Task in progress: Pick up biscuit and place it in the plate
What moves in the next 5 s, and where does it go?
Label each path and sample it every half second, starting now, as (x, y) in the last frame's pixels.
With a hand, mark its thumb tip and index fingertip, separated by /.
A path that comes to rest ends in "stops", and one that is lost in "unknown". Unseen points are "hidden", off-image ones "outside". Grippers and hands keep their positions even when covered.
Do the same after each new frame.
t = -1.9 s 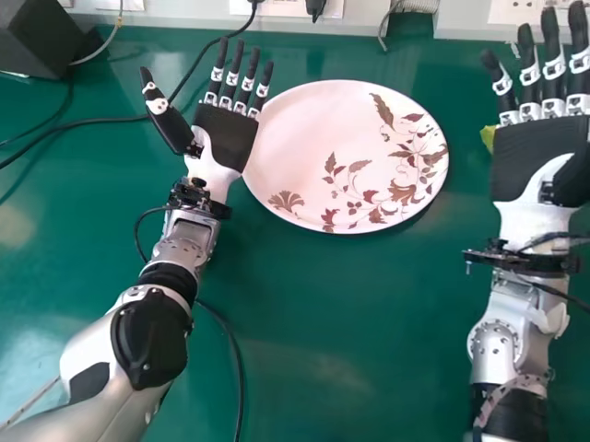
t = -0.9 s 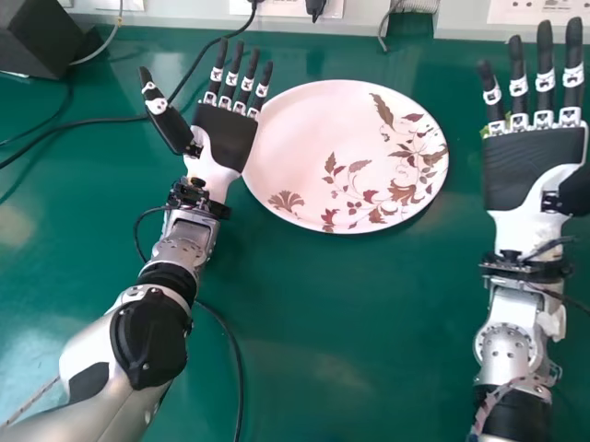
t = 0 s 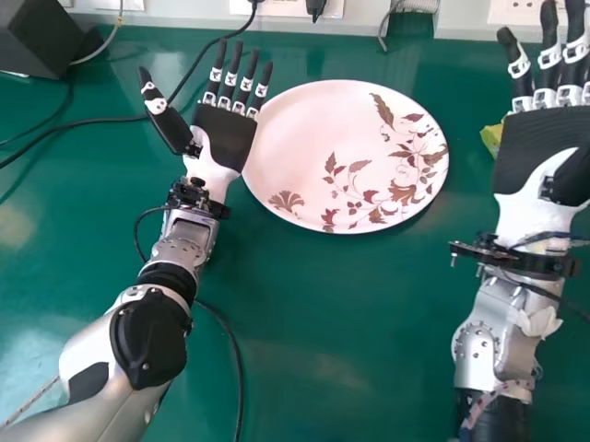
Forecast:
right robot hand: (588, 74)/(588, 0) (588, 46)/(588, 0) (557, 24)/(588, 0) (492, 36)/(576, 0) (446, 52)/(554, 2) (430, 76)/(532, 14) (425, 95)/(532, 32) (433, 105)/(545, 40) (441, 115)/(548, 59) (452, 121)/(554, 74) (467, 129)/(561, 89)

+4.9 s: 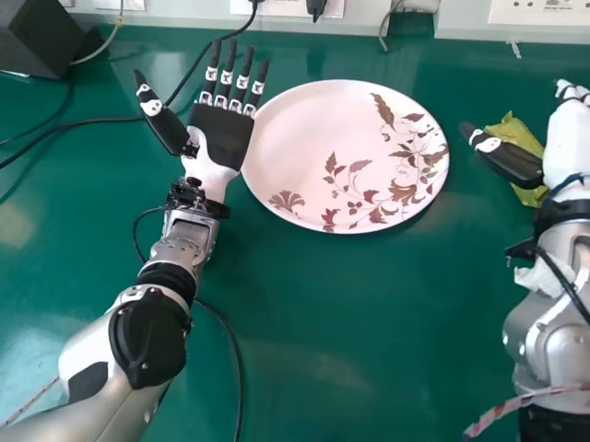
right robot hand: (465, 128)/(560, 87) (478, 134)/(565, 97) (474, 143)/(554, 106) (470, 153)/(543, 114) (468, 161)/(535, 123) (474, 165)/(541, 130) (477, 169)/(543, 136) (477, 172)/(540, 139) (477, 171)/(539, 141) (477, 169)/(537, 142) (484, 166)/(538, 141)

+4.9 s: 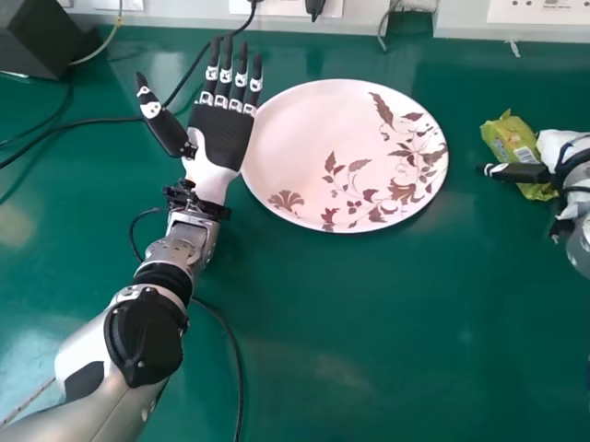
yellow-green biscuit packet: (521, 156) (527, 155) (532, 154) (530, 155) (526, 156) (520, 150) (514, 137) (501, 125) (488, 120) (470, 112) (452, 102)
left robot hand: (139, 75)/(216, 40) (136, 84)/(208, 44) (133, 92)/(202, 47) (132, 90)/(202, 46) (132, 87)/(203, 43) (136, 84)/(207, 42) (135, 80)/(208, 41) (129, 80)/(204, 41) (123, 79)/(198, 39) (125, 77)/(201, 39) (130, 75)/(206, 39)
right robot hand: (480, 169)/(537, 142) (498, 155)/(541, 140) (512, 143)/(544, 139) (510, 144)/(542, 140) (502, 146)/(538, 140) (494, 141)/(533, 129) (487, 129)/(528, 114) (473, 117)/(515, 99) (460, 114)/(501, 93) (445, 107)/(484, 84) (431, 99)/(466, 74)

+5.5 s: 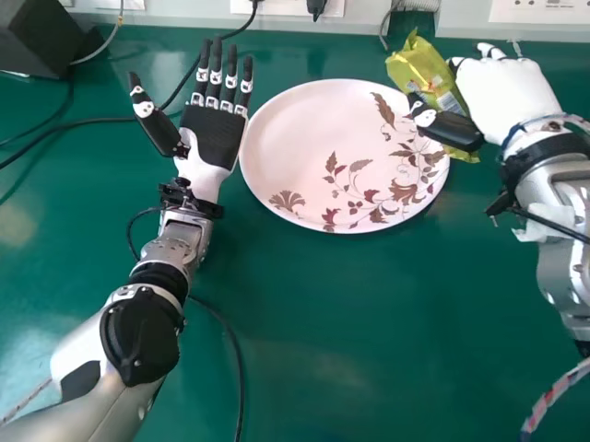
yellow-green biscuit packet: (433, 99) (410, 108) (391, 117) (380, 127) (370, 136) (366, 139) (362, 137) (362, 136) (361, 138) stops
left robot hand: (132, 75)/(206, 41) (133, 75)/(208, 41) (134, 74)/(210, 41) (135, 74)/(211, 40) stops
right robot hand: (412, 97)/(449, 72) (390, 107)/(424, 82) (373, 117)/(404, 93) (362, 127)/(392, 103) (351, 136)/(380, 113) (348, 139)/(375, 116) (345, 138)/(371, 114) (345, 136)/(371, 113) (339, 142)/(368, 115) (332, 154)/(364, 117) (336, 157)/(369, 118)

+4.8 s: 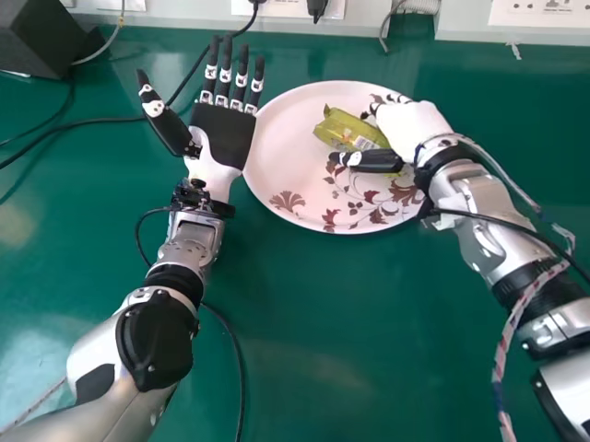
left robot hand: (140, 72)/(215, 38) (138, 70)/(213, 37) (140, 70)/(215, 37) (143, 70)/(216, 38) (145, 69)/(217, 39) (148, 70)/(219, 40) (152, 69)/(222, 41) stops
right robot hand: (332, 157)/(363, 116) (343, 157)/(378, 122) (342, 145)/(380, 106) (342, 133)/(381, 92) (343, 124)/(387, 80) (351, 115)/(397, 69) (366, 101)/(415, 52) (382, 87)/(434, 34) (422, 75)/(463, 19) (480, 72)/(496, 4) (559, 70)/(523, 8)

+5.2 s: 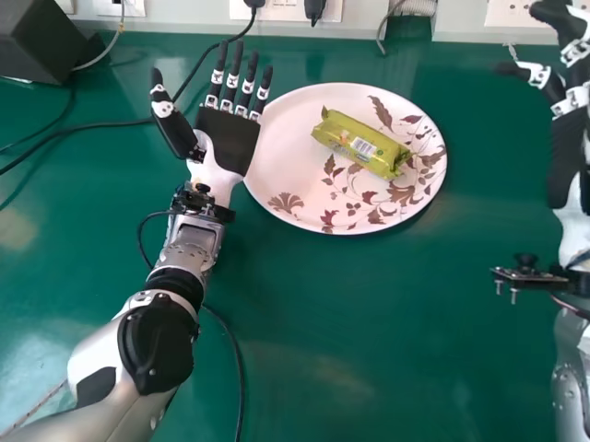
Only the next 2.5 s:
right robot hand: (588, 69)/(534, 10) (588, 96)/(573, 2) (588, 115)/(586, 9) (588, 130)/(588, 19) (588, 134)/(588, 24) (588, 136)/(588, 26)

